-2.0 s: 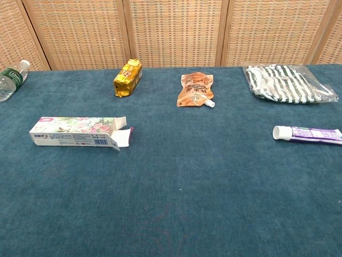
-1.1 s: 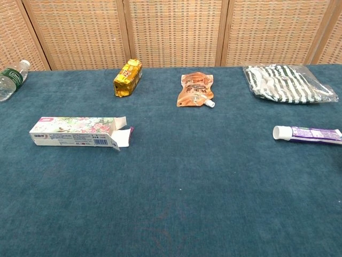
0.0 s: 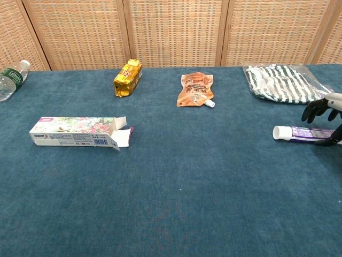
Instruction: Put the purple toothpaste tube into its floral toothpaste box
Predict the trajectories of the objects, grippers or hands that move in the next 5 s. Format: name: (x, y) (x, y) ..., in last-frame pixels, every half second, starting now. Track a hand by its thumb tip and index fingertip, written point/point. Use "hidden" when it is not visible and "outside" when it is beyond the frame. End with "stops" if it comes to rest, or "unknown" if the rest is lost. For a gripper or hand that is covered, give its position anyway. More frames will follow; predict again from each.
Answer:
purple toothpaste tube: (309, 135) (309, 135) (309, 136) (312, 129) (314, 123) (315, 118) (317, 116) (319, 115) (317, 106) (318, 78) (319, 69)
floral toothpaste box: (79, 132) (79, 132) (79, 132) (79, 132) (79, 132) (79, 132) (78, 131) (75, 128) (110, 90) (173, 68) (193, 74)
left robot hand: outside outside outside outside (9, 101)/(22, 50) (51, 139)/(84, 94) (71, 147)/(102, 109) (73, 140)/(94, 117) (106, 103)/(128, 77) (165, 80)/(191, 52) (186, 86)/(211, 59)
right robot hand: (315, 143)/(303, 120) (318, 145)/(309, 128) (319, 144)/(312, 130) (322, 137)/(317, 123) (324, 131)/(318, 116) (326, 126)/(319, 111) (328, 125)/(321, 109) (329, 124)/(323, 108) (330, 115)/(323, 98) (332, 88)/(324, 69) (334, 78)/(327, 59)

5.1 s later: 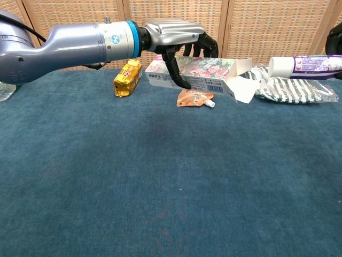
purple toothpaste tube: (320, 67) (305, 73) (300, 77) (296, 76) (293, 77) (292, 76) hidden hidden hidden hidden hidden
floral toothpaste box: (197, 76) (200, 80) (209, 78) (217, 79) (225, 80) (236, 82) (248, 81) (260, 76) (251, 64) (190, 75) (142, 109)
left robot hand: (190, 87)/(215, 60) (193, 91)/(219, 64) (201, 90)/(227, 63) (211, 91)/(236, 63) (221, 92)/(244, 63) (232, 95)/(251, 64) (247, 93)/(258, 61) (262, 85)/(264, 56) (249, 74)/(251, 44) (187, 86)/(197, 56) (140, 121)/(157, 94)
right robot hand: (334, 76)/(327, 57) (315, 81)/(308, 62) (310, 84)/(303, 66) (306, 83)/(299, 66) (301, 85)/(293, 67) (295, 83)/(287, 65) (306, 68)/(304, 50) (330, 47)/(336, 26) outside outside outside

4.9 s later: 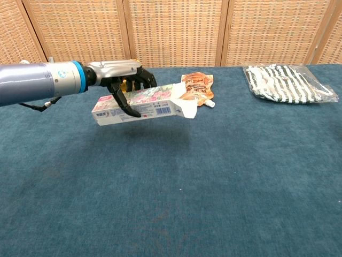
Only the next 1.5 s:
floral toothpaste box: (142, 104) (142, 131) stops
left robot hand: (140, 116)/(155, 90) (140, 141)/(164, 112) (98, 99)/(119, 52) outside

